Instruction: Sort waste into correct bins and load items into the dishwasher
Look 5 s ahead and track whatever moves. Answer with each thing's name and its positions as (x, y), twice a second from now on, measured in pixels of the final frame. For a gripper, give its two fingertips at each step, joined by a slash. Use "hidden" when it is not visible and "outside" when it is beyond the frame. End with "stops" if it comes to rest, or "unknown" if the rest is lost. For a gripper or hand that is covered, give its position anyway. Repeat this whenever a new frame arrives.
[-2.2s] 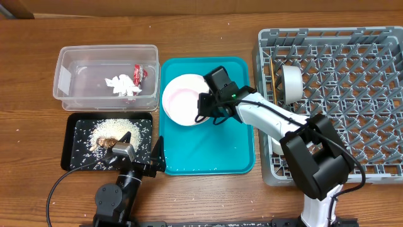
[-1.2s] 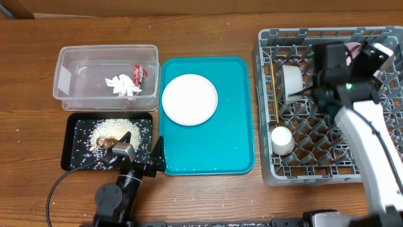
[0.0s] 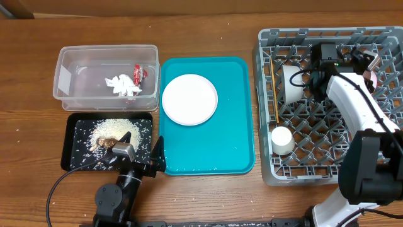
small pink bowl: (366, 78) (360, 77) (355, 75) (360, 77) (365, 80) (358, 80) (352, 81) (349, 82) (346, 83) hidden hidden
pale pink plate: (190, 100) (190, 100) (190, 100) (190, 100) (190, 100) (190, 100) (190, 100) (190, 100) (190, 100) (220, 84) (271, 59)
robot's right gripper: (374, 90)/(375, 90) (389, 88)/(389, 88) (369, 84)/(370, 84) (367, 82)/(367, 82) (374, 85)/(375, 85) (366, 84)/(366, 84) (342, 81)/(354, 82) (306, 61)/(325, 65) (207, 107)/(222, 104) (217, 103)/(218, 104) (238, 82)/(238, 83)

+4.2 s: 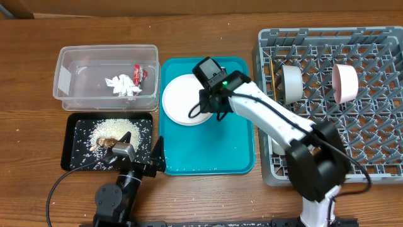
pale pink plate: (190, 100) (240, 74) (291, 49) (326, 44) (336, 56) (327, 75) (321, 84) stops
robot's right gripper: (207, 103)/(221, 103) (218, 104)/(218, 104) (295, 64)/(295, 64) (374, 66)/(374, 66) (353, 69)/(353, 69) (344, 73)/(349, 74) (325, 67)/(343, 70) (325, 62)/(355, 74) (301, 117)/(340, 114) (305, 119)/(347, 118) (283, 121)/(319, 117)

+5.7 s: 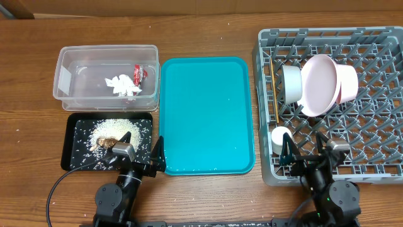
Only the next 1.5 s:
robot's right gripper: (285, 133)/(316, 132) (280, 129)/(310, 126) stops

